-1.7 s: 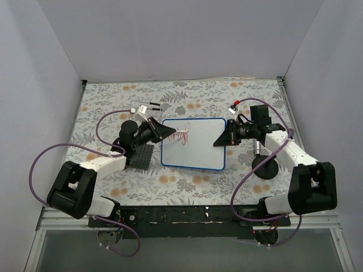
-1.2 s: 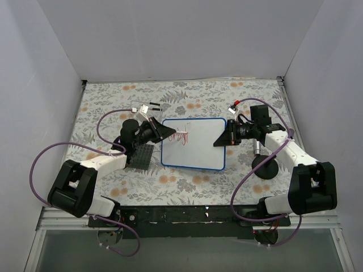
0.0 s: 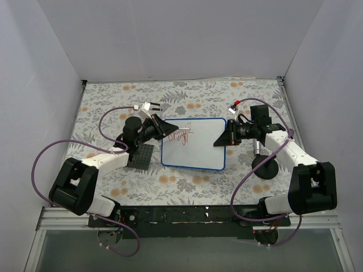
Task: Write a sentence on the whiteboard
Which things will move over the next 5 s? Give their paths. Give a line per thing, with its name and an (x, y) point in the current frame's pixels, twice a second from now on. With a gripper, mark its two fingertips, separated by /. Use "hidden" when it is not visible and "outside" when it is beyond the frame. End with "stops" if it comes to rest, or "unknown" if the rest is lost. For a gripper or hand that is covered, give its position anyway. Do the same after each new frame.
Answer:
white marker with red tip: (178, 128) (178, 132) (179, 135) (179, 137) (182, 134) (173, 136) (163, 146) (162, 149) (165, 151) (171, 151) (182, 144)
robot's left gripper: (177, 127)/(178, 127) (177, 129)/(178, 129) (178, 134)/(179, 134) (179, 137)/(180, 136) (181, 133)/(182, 133) (173, 132)/(174, 132) (162, 144)/(163, 144) (162, 147)/(162, 147) (165, 149)/(165, 149) (169, 150)/(170, 150) (182, 142)/(182, 142)

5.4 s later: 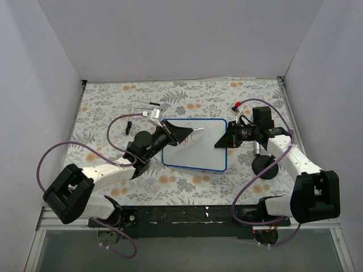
white marker with red tip: (192, 130) (193, 129) (192, 129) (192, 131) (192, 137) (192, 144) (191, 143) (189, 135) (191, 134) (194, 133) (176, 143)
robot's left gripper: (191, 129)/(192, 128) (192, 127)/(193, 127) (191, 127)/(192, 127) (190, 129)/(191, 129) (190, 136)/(191, 135) (191, 143)/(193, 143) (189, 144)/(190, 144) (189, 133)/(190, 133) (190, 133)/(192, 133) (193, 131)/(194, 131) (175, 140)/(176, 140)

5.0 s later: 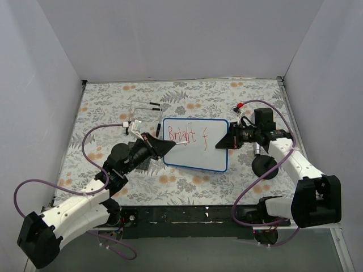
white marker with red tip: (175, 143) (173, 150) (178, 152) (185, 146) (192, 139) (194, 138) (194, 138) (195, 142) (195, 142) (197, 140) (198, 137)
robot's left gripper: (173, 141)/(175, 141) (172, 148)/(173, 148) (177, 150)/(177, 150) (184, 144)/(185, 144) (191, 138)/(192, 138) (192, 136)/(194, 136) (192, 137)/(194, 137) (193, 140)/(194, 140) (194, 142)/(195, 142) (196, 138)/(197, 139) (197, 136)/(198, 136)

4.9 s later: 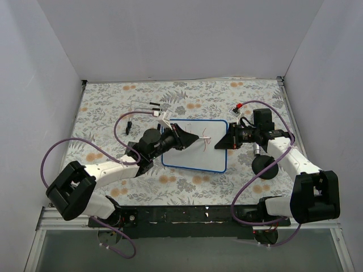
blue-framed whiteboard: (195, 146) (195, 146) (195, 145) (195, 145) (192, 148) (189, 151) (188, 153) (189, 152) (190, 151) (191, 150) (192, 148)
white marker with red tip: (198, 137) (198, 138) (197, 144) (189, 139) (178, 144) (170, 148) (171, 150) (169, 153) (178, 149) (186, 145) (194, 141)
robot's left gripper: (197, 136)/(198, 136) (197, 136)/(198, 136) (197, 142)/(198, 143) (189, 137)/(190, 137) (172, 144)/(173, 145) (169, 144)/(170, 145) (171, 147)/(172, 148) (167, 151)/(167, 152) (170, 152)/(170, 153) (185, 149)/(186, 149) (193, 138)/(194, 139)
robot's right gripper: (215, 146)/(215, 146) (215, 146)/(215, 145) (215, 145)/(215, 145) (215, 145)/(215, 145) (216, 146)/(216, 146) (211, 151)/(211, 151) (211, 152)/(211, 152) (211, 152)/(211, 152) (212, 151)/(212, 151) (213, 149)/(213, 148) (213, 148)/(213, 148)

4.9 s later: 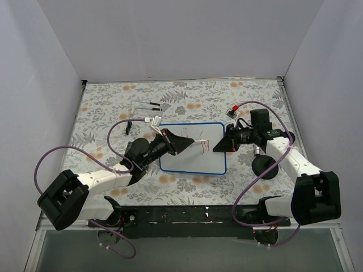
white marker with red tip: (193, 141) (196, 140) (199, 140) (200, 138) (200, 137) (199, 137) (200, 138) (201, 141) (202, 143) (201, 139) (176, 151)
robot's left gripper: (193, 139)/(193, 139) (195, 139)/(196, 139) (197, 138)/(198, 138) (200, 137)/(201, 137) (197, 134)/(198, 134) (198, 135)/(199, 135) (199, 136)/(200, 136) (199, 138)/(200, 139) (201, 141)/(202, 141) (201, 138)/(202, 138) (175, 148)/(176, 148)

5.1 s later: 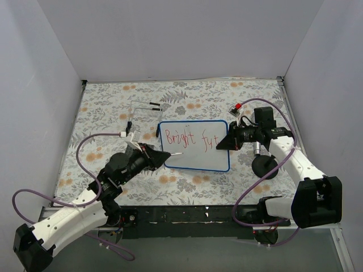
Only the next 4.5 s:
white marker with red tip: (170, 155) (164, 159) (161, 158) (159, 156) (158, 152) (158, 150) (160, 149) (161, 151) (162, 152) (163, 154)
robot's left gripper: (168, 152)/(170, 152) (162, 160)/(163, 160) (157, 154)/(159, 154) (157, 155)/(158, 155) (155, 150)/(156, 150) (157, 149)/(158, 149) (158, 147)/(159, 147) (159, 149)/(160, 148) (160, 150)/(161, 149) (161, 153)/(162, 152)

